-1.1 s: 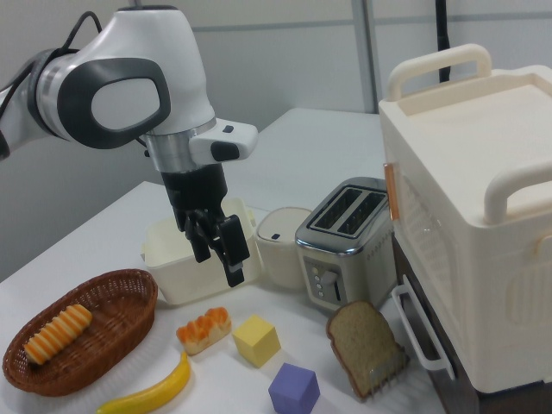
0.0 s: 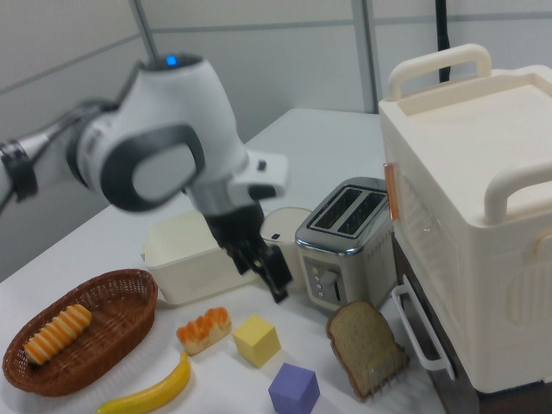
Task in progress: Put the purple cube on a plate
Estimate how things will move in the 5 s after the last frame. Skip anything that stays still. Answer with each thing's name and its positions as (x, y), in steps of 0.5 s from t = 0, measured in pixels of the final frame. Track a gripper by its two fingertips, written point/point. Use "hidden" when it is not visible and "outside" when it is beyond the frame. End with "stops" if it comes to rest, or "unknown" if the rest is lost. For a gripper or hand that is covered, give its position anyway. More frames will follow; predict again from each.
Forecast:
purple cube: (294, 392) (294, 392) (294, 392) (294, 392) (294, 392) (294, 392) (299, 393) (305, 396) (309, 402) (314, 409) hidden
gripper: (278, 297)/(246, 271) (296, 346)/(260, 320) (294, 358)/(258, 332) (300, 367)/(265, 342) (307, 386)/(270, 365) (306, 391)/(269, 375) (316, 397)/(279, 382) (314, 401)/(290, 392) (314, 382)/(290, 371) (316, 409)/(292, 391) outside

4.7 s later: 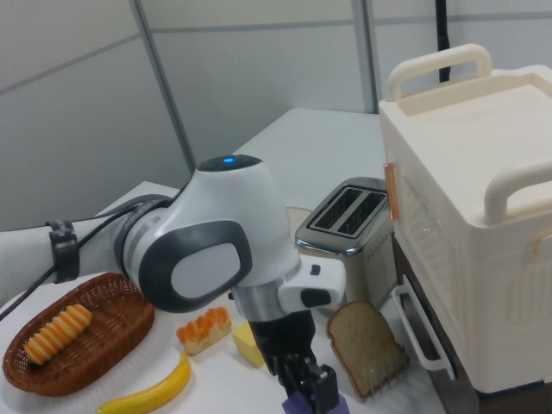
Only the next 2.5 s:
gripper: outside/(300, 403) outside outside outside outside (300, 337)/(267, 310)

